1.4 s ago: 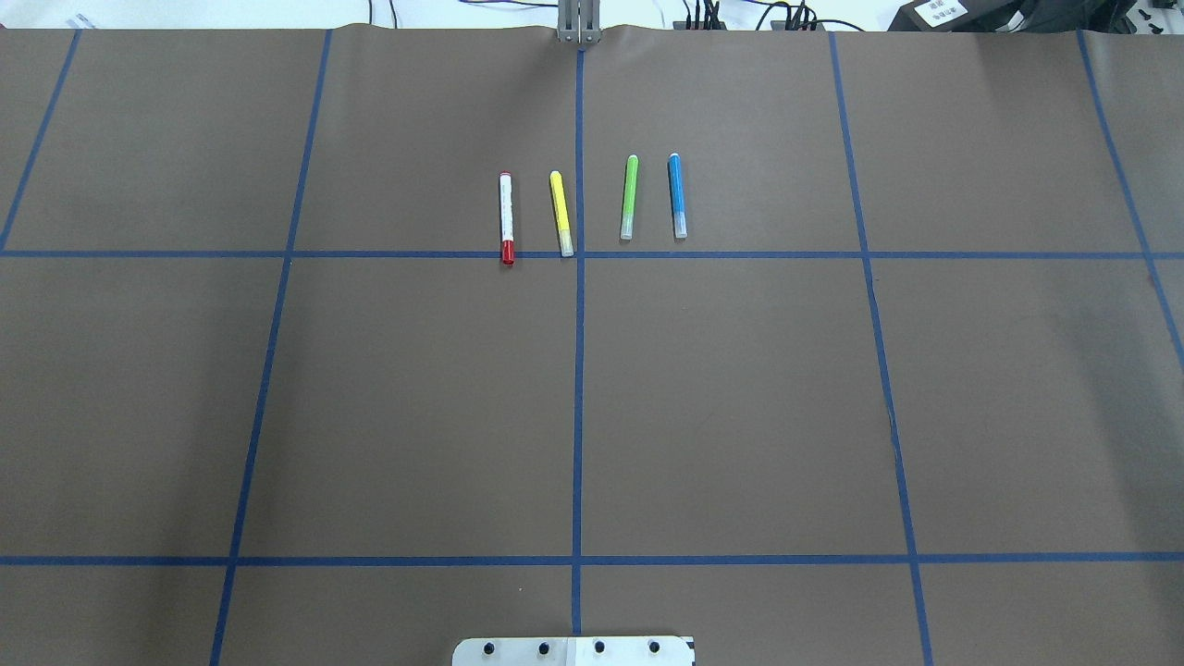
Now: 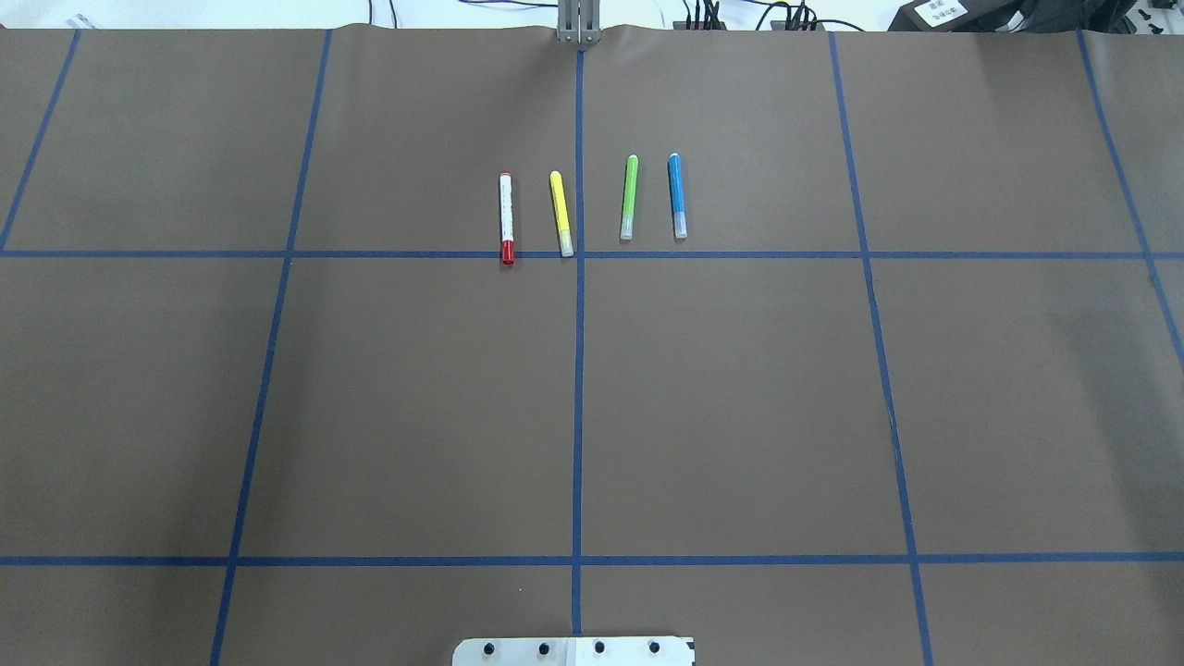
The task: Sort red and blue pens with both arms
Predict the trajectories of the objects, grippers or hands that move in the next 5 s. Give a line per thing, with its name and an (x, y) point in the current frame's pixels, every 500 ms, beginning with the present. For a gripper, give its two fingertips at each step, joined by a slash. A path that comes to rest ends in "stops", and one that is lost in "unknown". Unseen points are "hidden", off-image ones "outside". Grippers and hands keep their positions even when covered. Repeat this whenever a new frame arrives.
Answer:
robot's left gripper: outside outside (80, 124)/(144, 141) (280, 115)/(342, 130) (419, 160)/(484, 162) (472, 196)/(534, 201) (487, 217)/(538, 220) (496, 231)/(538, 233) (495, 236)/(531, 237) (494, 239)/(525, 240) (506, 241)/(517, 241)
robot's right gripper: outside outside (1129, 205)/outside (1011, 192)/(1081, 195) (925, 180)/(994, 187) (904, 176)/(973, 183) stops

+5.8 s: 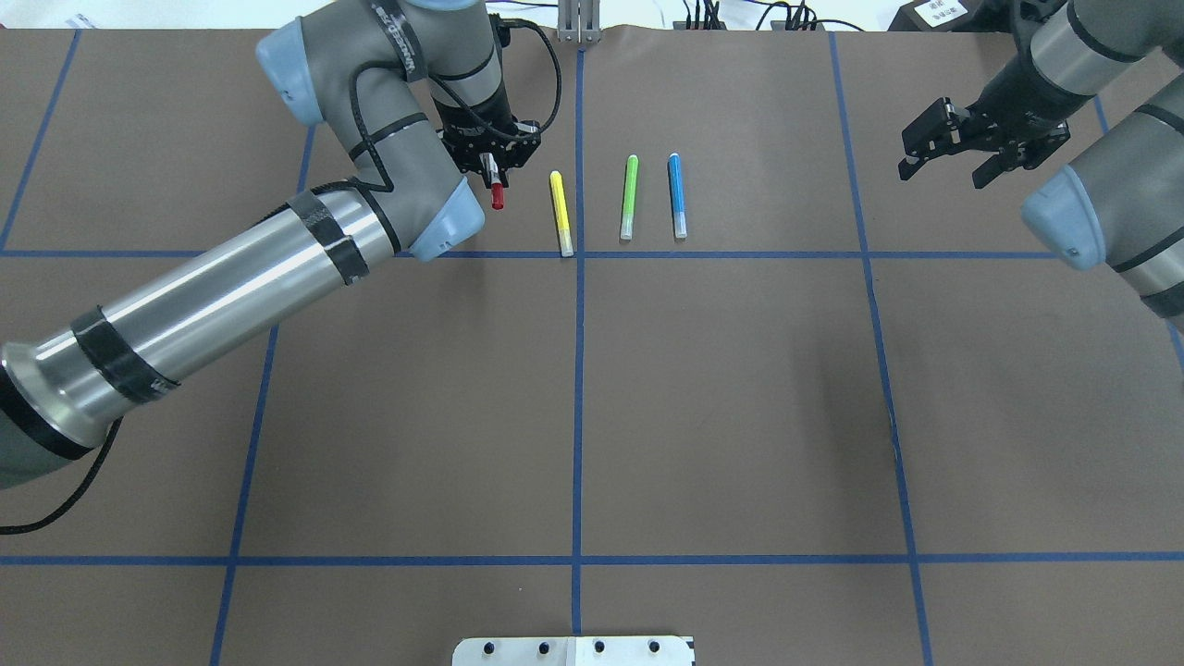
white pen with red cap: (490, 166) (423, 149) (355, 131) (307, 118) stops
robot's left gripper: (470, 168)/(482, 166) (365, 146)/(377, 144) (311, 141)/(323, 140) (307, 138)/(319, 137) (307, 137)/(319, 135) (307, 135)/(319, 134) stops
robot's right gripper: (885, 172)/(953, 179) (760, 153)/(827, 153) (664, 176)/(728, 177) (654, 199)/(714, 199) (661, 210)/(713, 210) (669, 216)/(709, 216) (663, 219)/(703, 219) (664, 221)/(701, 220) (666, 223)/(701, 222) (676, 223)/(689, 223) (661, 198)/(673, 198)

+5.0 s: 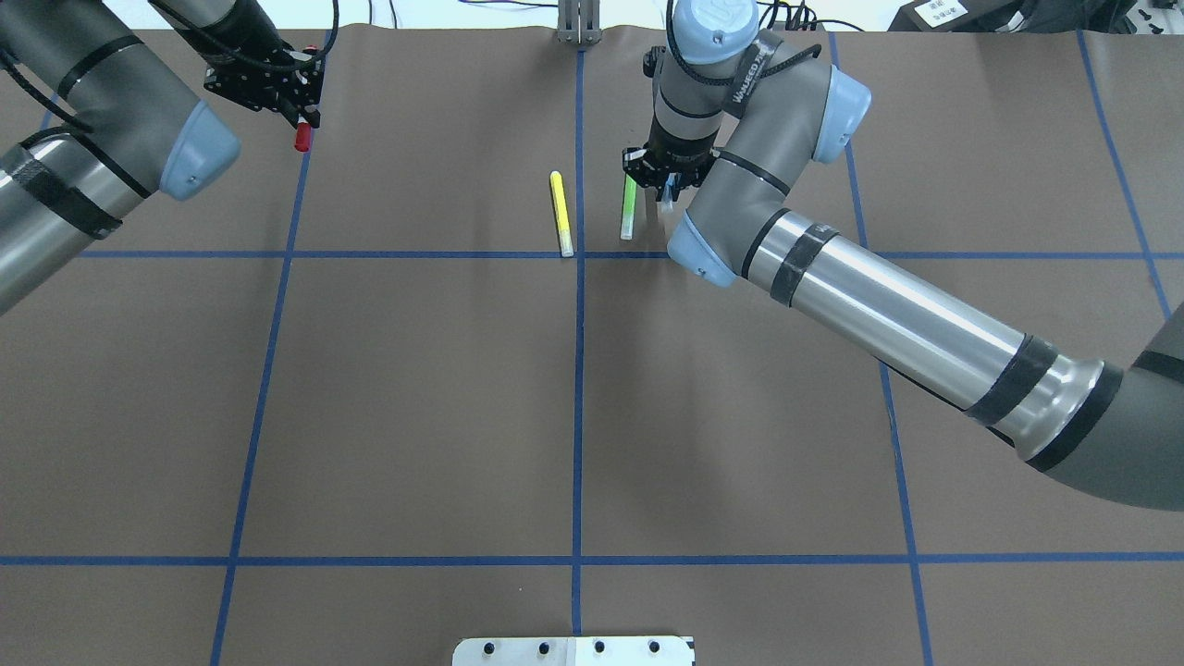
blue pen: (672, 174) (797, 183) (923, 193) (1051, 216) (1164, 269) (1180, 294) (1177, 297) (1177, 294) hidden hidden hidden
robot's left gripper: (303, 128)/(316, 126) (247, 139)/(259, 138) (111, 184)/(124, 184) outside outside outside outside outside outside outside outside
robot's right gripper: (661, 197)/(672, 197) (722, 162)/(735, 161) (907, 191)/(921, 188) (1065, 254)/(1080, 251) outside outside outside outside outside outside outside

